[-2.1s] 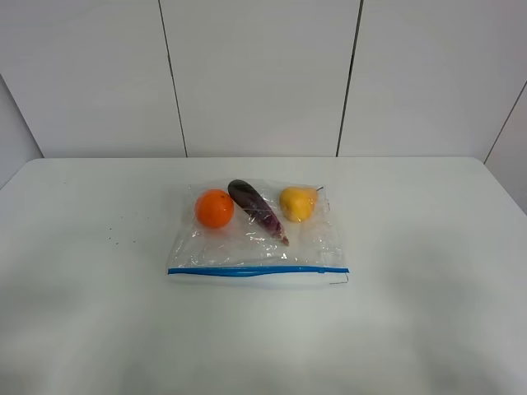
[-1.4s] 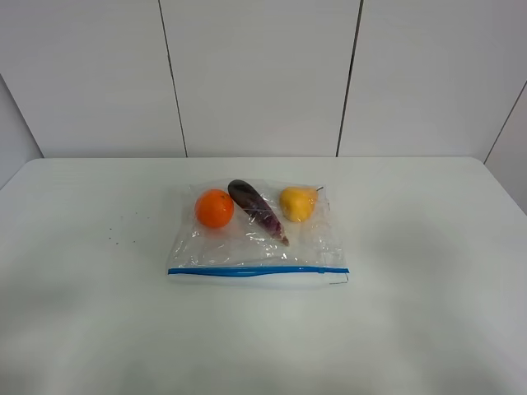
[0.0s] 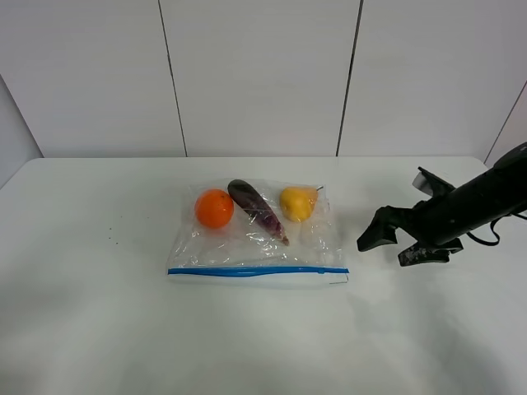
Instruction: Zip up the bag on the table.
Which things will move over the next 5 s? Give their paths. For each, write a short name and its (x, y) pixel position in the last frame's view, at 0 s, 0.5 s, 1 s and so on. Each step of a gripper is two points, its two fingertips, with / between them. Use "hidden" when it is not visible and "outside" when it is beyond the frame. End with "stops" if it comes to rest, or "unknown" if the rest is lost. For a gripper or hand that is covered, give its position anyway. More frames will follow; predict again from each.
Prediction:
clear zip bag with blue zipper: (258, 230) (258, 230) (258, 230) (258, 230) (258, 230) (257, 229) (256, 226) (253, 221) (250, 217) (248, 209) (248, 196)
orange: (214, 208) (214, 208) (214, 208) (214, 208) (214, 208) (214, 208) (214, 205) (214, 201) (215, 198) (217, 194) (220, 189)
purple eggplant: (256, 208) (256, 208) (256, 208) (256, 208) (256, 208) (256, 208) (256, 207) (256, 205) (255, 204) (256, 200) (257, 194)
right gripper: (359, 249)/(400, 263) (338, 234)/(368, 254) (329, 244)/(353, 265) (323, 243)/(345, 266) (307, 247)/(328, 266) (316, 249)/(331, 264) (320, 253)/(330, 262) (320, 250)/(326, 257) (317, 245)/(321, 250) (317, 230)/(319, 235) (317, 207)/(318, 211)

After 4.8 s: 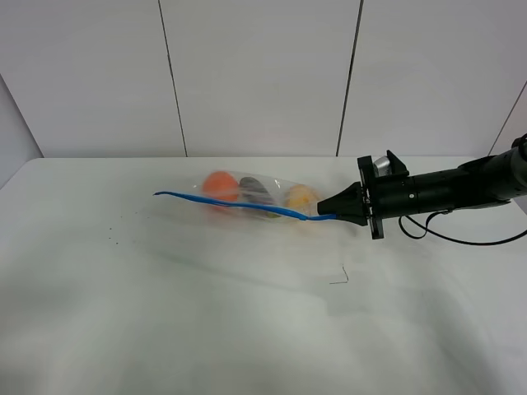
left gripper: outside outside outside outside outside (85, 142)/(99, 181) (192, 155)/(205, 208) (272, 172)/(282, 229) (292, 182)/(302, 230) (295, 199)/(301, 219) (295, 207)/(297, 213)

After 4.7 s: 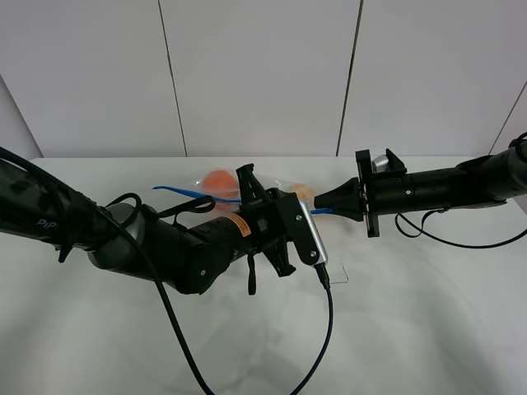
left gripper: (297, 207)/(300, 214) (294, 207)/(296, 213) (291, 207)/(291, 211) (251, 202)/(252, 207) (203, 194)/(205, 198) (169, 184)/(171, 187) (162, 185)/(165, 189) (139, 183)/(149, 193) (106, 183)/(134, 196) (91, 185)/(121, 191) (86, 194)/(116, 193)

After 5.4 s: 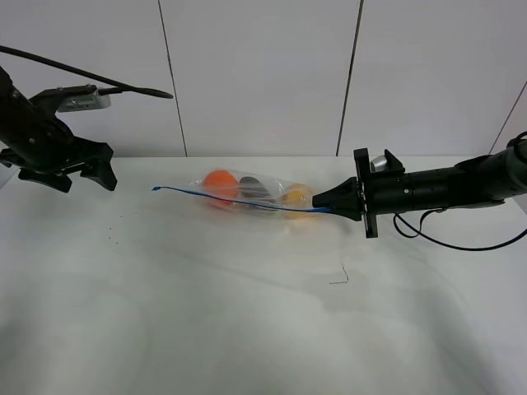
clear zip bag with blue zipper: (247, 194) (247, 194) (247, 195) (247, 195) (247, 195) (247, 195) (247, 195) (248, 207) (250, 227) (252, 235) (252, 235)
orange: (220, 188) (220, 188) (220, 189) (220, 189) (220, 189) (220, 189) (220, 189) (219, 192) (216, 197) stops
purple eggplant: (257, 193) (257, 193) (257, 193) (257, 193) (257, 193) (257, 193) (257, 193) (257, 199) (256, 209) stops
yellow pear: (299, 201) (299, 201) (299, 201) (299, 201) (299, 201) (299, 201) (299, 201) (300, 205) (301, 211) stops
left gripper: (67, 192)/(113, 190) (30, 223)/(83, 220) (8, 294)/(27, 292) outside outside outside outside outside outside outside outside
right gripper: (312, 202)/(313, 207) (312, 202)/(313, 207) (312, 203)/(313, 208) (312, 203)/(313, 208) (312, 203)/(313, 208) (312, 203)/(313, 208) (312, 203)/(313, 208) (312, 206)/(321, 225) (340, 205)/(372, 224) (384, 202)/(432, 205) (418, 226)/(475, 226)

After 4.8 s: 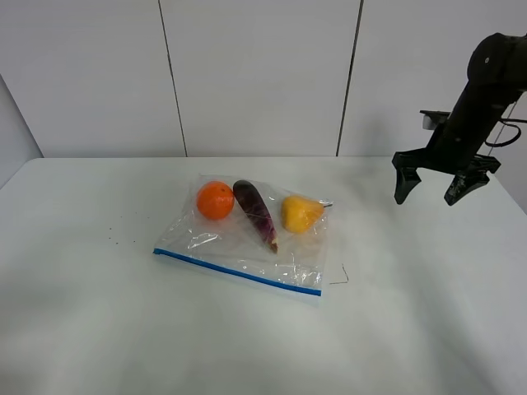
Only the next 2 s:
right gripper: (399, 203)/(449, 204) (440, 250)/(504, 249) (489, 303)/(523, 306) outside outside

